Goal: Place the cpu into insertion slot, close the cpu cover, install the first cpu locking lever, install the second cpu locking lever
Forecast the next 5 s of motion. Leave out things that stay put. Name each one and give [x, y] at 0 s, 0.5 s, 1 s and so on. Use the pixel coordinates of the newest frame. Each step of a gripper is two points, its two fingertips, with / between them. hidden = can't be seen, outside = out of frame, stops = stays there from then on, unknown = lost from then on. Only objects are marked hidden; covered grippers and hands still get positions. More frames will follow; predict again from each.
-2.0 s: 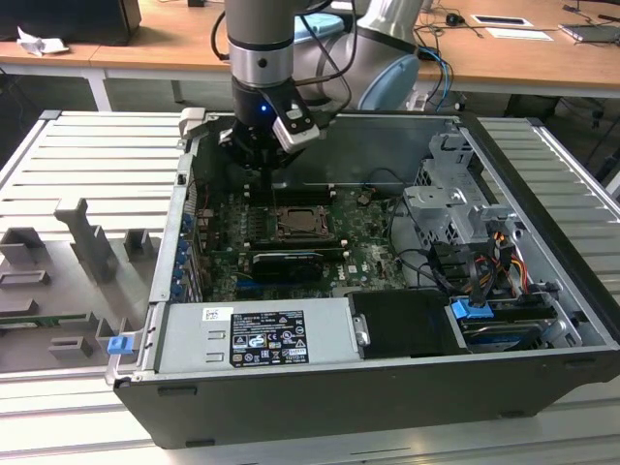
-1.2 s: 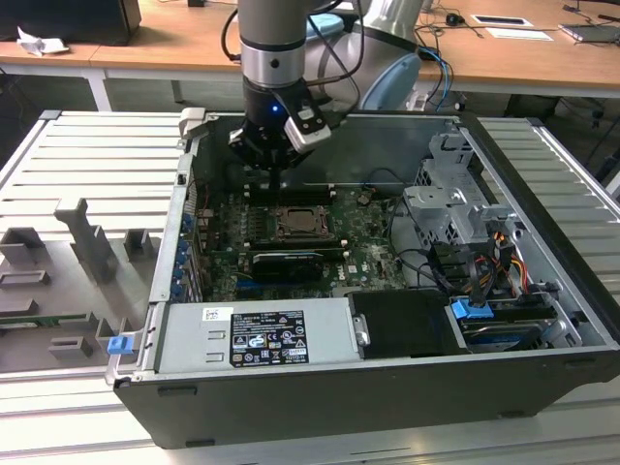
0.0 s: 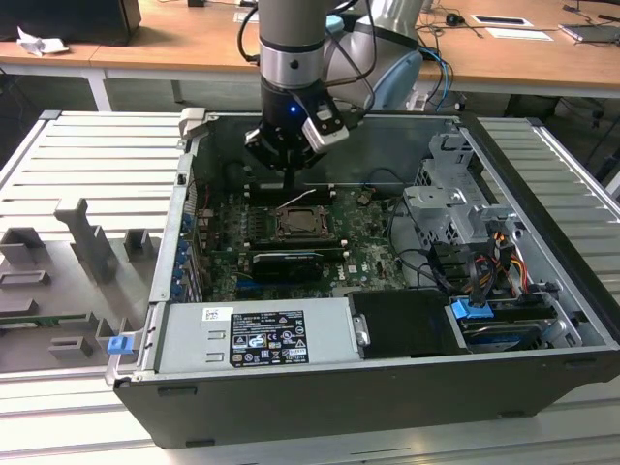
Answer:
gripper: [289, 190]/[288, 190] [289, 187]/[289, 187] [291, 188]/[290, 188] [291, 193]/[291, 193] [293, 196]/[293, 196] [293, 196]/[293, 196] [294, 197]/[293, 197] [296, 197]/[296, 197] [298, 197]/[298, 197] [302, 199]/[302, 199] [305, 200]/[305, 200]

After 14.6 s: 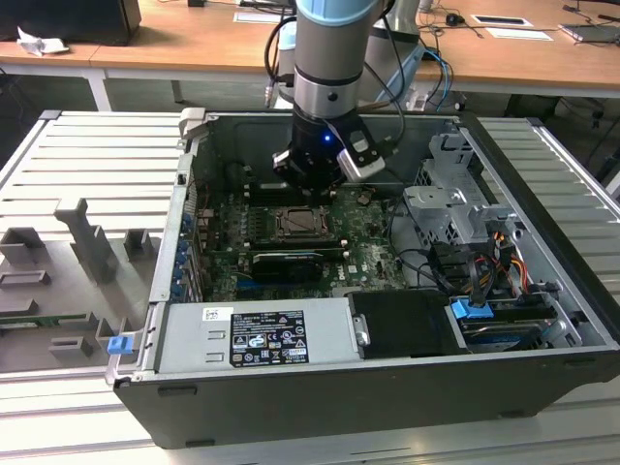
gripper: [314, 207]/[314, 207] [315, 213]/[314, 213] [316, 218]/[315, 218] [316, 222]/[316, 222] [315, 224]/[314, 224] [306, 229]/[306, 229] [292, 232]/[292, 232] [288, 236]/[288, 236] [285, 238]/[284, 238] stops

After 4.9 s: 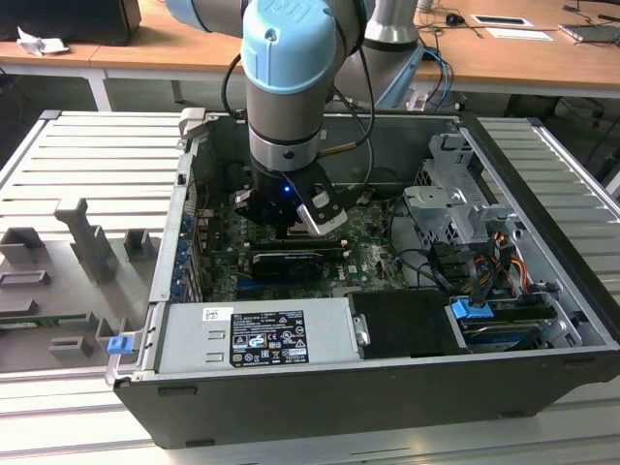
gripper: [282, 238]/[282, 238] [282, 239]/[282, 239] [280, 241]/[279, 241] [277, 241]/[277, 241] [276, 241]/[275, 241] [275, 241]/[275, 241] [275, 240]/[275, 240] [274, 240]/[274, 240] [274, 234]/[274, 234] [274, 230]/[274, 230] [274, 227]/[274, 227]

